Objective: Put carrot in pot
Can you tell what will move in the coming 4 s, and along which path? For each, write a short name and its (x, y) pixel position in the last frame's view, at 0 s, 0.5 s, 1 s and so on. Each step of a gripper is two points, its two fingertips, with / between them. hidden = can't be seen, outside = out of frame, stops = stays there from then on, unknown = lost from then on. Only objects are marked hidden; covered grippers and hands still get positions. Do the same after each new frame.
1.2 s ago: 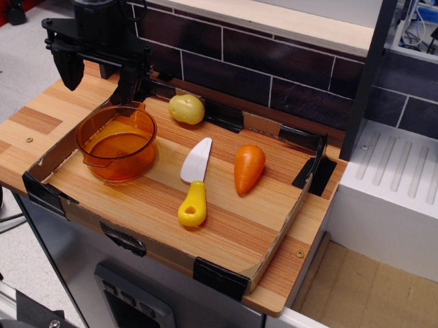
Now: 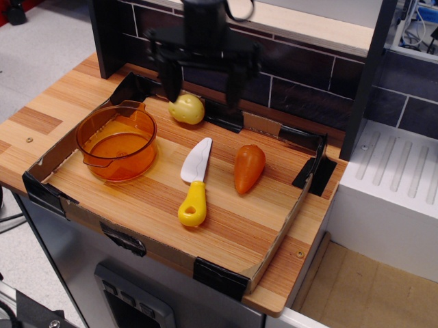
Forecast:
orange toy carrot: (248, 167) (248, 167) (248, 167) (249, 167) (201, 134) (140, 103) (102, 115) (105, 135) (106, 142)
black robot gripper: (173, 101)/(232, 109) (204, 138)/(259, 147) (220, 165)/(273, 174) (229, 175)/(271, 181) (182, 143)/(223, 148) (121, 111)/(164, 115) (81, 114)/(127, 118) (78, 112)/(132, 116) (85, 107)/(140, 110)

